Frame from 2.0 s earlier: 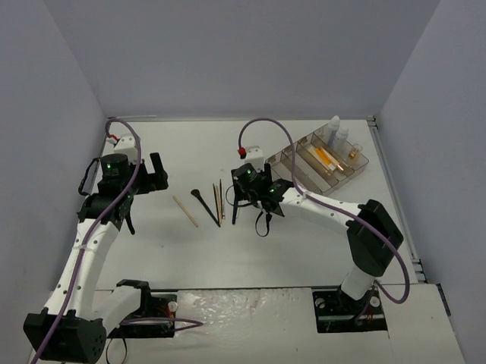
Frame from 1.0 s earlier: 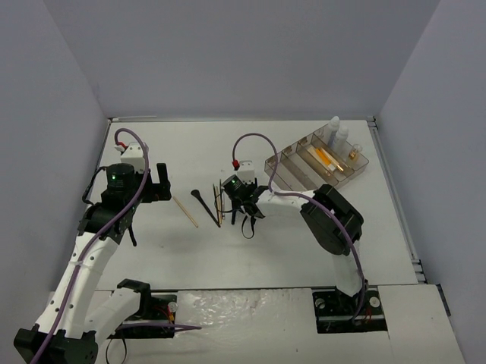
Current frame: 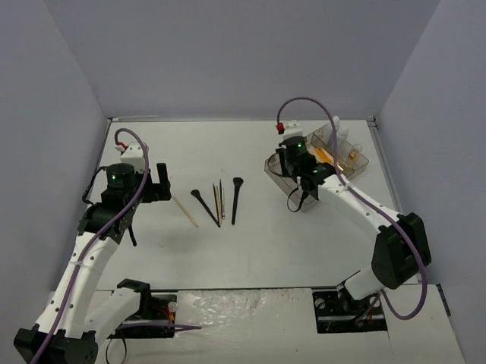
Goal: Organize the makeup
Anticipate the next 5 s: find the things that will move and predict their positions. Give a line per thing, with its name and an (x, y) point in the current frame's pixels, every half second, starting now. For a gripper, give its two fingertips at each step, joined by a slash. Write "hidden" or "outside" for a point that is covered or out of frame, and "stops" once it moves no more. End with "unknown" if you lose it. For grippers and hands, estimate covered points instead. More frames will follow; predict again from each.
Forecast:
robot's right gripper: (286, 163)/(289, 163) (313, 163)/(315, 162) (310, 168)/(315, 165) (279, 160)/(294, 153) (227, 198)/(237, 195) (221, 201)/(230, 198) (222, 203)/(228, 201) (226, 203)/(230, 202) (224, 197)/(226, 196) (287, 156)/(289, 155) (312, 164)/(314, 163)

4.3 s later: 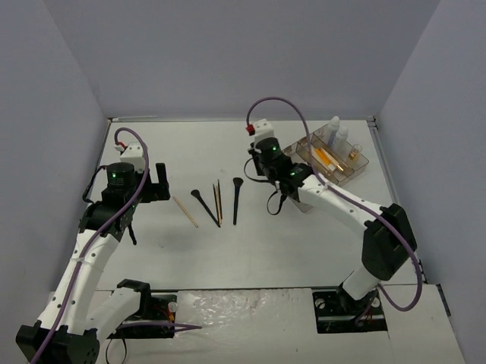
robot's right gripper: (258, 160)/(260, 159) (316, 157)/(318, 156) (308, 172)/(314, 168) (290, 154)/(303, 148) (234, 202)/(241, 200) (219, 217)/(225, 214) (221, 219)/(226, 217) (227, 218)/(232, 216) (221, 218)/(227, 217) (218, 220)/(223, 218) (220, 219)/(223, 218)

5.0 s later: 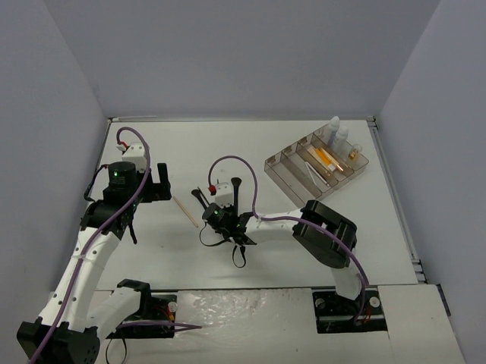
thin dark liner brush: (219, 199) (225, 198) (231, 198) stops
robot's left gripper: (138, 185)/(168, 184) (138, 185)/(169, 184) (139, 185)/(169, 184) (139, 185)/(169, 184) (139, 185)/(169, 184) (139, 185)/(169, 184) (139, 185)/(169, 184) (139, 185)/(169, 184) (139, 185)/(169, 184) (138, 185)/(168, 184) (120, 187)/(152, 183)
robot's right gripper: (220, 219)/(223, 218) (224, 222)/(228, 221) (225, 222)/(229, 221) (230, 222)/(233, 221) (233, 223)/(235, 223) (263, 184)/(265, 183) (309, 168)/(311, 167) (311, 182)/(313, 180) (312, 181)/(320, 174) (240, 180)/(258, 166) (187, 219)/(200, 205)

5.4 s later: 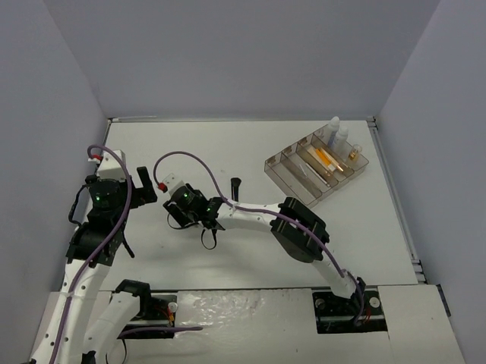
tan wooden makeup pencil: hidden (185, 212) (205, 203) (275, 170) hidden hidden hidden (313, 174) stops
large black powder brush: (236, 199) (236, 199) (236, 199) (236, 199) (236, 199) (236, 199) (236, 199) (236, 199) (236, 199) (241, 199) (259, 196)
robot's left gripper: (117, 186)/(149, 181) (116, 187)/(149, 181) (121, 186)/(153, 181) (130, 186)/(161, 183) (133, 187)/(163, 184) (136, 186)/(166, 184) (133, 157)/(165, 155) (123, 141)/(155, 139) stops
robot's right gripper: (179, 215)/(190, 205) (184, 215)/(187, 213) (202, 210)/(203, 209) (297, 168)/(299, 167) (313, 164)/(315, 163) (304, 170)/(315, 163) (267, 165)/(285, 157) (237, 196)/(253, 190) (233, 198)/(246, 194) (239, 198)/(247, 196) (255, 195)/(259, 193)

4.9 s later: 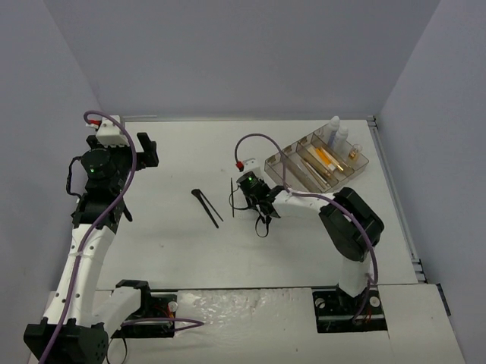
large black powder brush: (254, 199) (290, 177) (292, 183) (292, 184) (292, 184) (292, 184) (292, 184) (292, 184) (292, 184) hidden (292, 184)
thin dark liner brush: (232, 197) (232, 197) (232, 197) (232, 197) (232, 197) (232, 197) (242, 195) (278, 179) hidden hidden (292, 183)
robot's right gripper: (253, 198)/(257, 197) (290, 169)/(294, 167) (293, 178)/(297, 175) (269, 181)/(286, 171) (228, 193)/(243, 188) (230, 193)/(233, 192) (237, 196)/(238, 195) (283, 169)/(285, 168) (287, 177)/(293, 173) (247, 189)/(256, 180) (216, 209)/(222, 201)

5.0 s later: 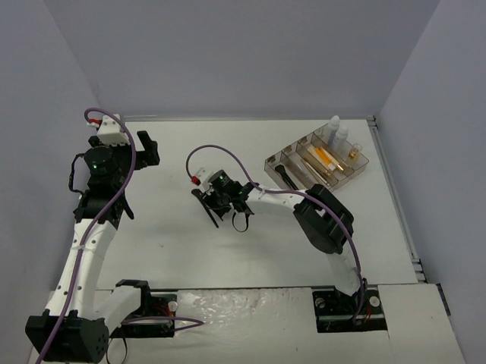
thin black eye brush: (211, 206) (211, 205) (215, 204) (257, 196) (283, 185) (295, 183) (295, 184) (295, 184) (295, 184) hidden (295, 184)
medium black blush brush: (204, 208) (204, 209) (202, 209) (202, 209) (202, 209) (202, 209) (202, 209) (202, 209) (205, 209) (253, 194) (291, 177)
robot's right gripper: (216, 209)/(222, 200) (208, 207)/(215, 199) (210, 202)/(212, 201) (256, 198)/(257, 196) (294, 171)/(296, 170) (289, 178)/(297, 172) (227, 198)/(243, 186) (197, 215)/(211, 204) (202, 209)/(204, 207) (247, 198)/(249, 195) (293, 171)/(295, 169)

